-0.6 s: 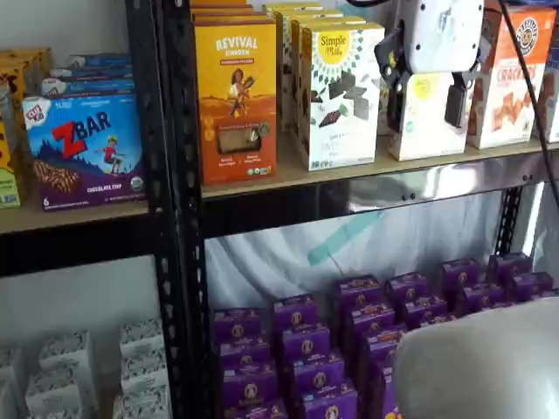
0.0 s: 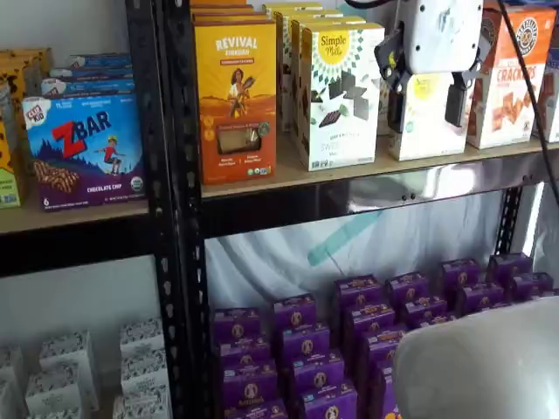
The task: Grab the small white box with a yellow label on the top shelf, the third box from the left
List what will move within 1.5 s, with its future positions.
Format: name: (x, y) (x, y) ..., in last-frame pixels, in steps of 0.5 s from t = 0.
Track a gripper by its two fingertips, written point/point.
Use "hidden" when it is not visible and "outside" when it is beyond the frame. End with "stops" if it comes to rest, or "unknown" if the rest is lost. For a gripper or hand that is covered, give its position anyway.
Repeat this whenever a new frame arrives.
robot gripper: (396, 129)/(454, 125) (400, 126)/(455, 120) (404, 122)/(455, 116) (407, 112)/(454, 107)

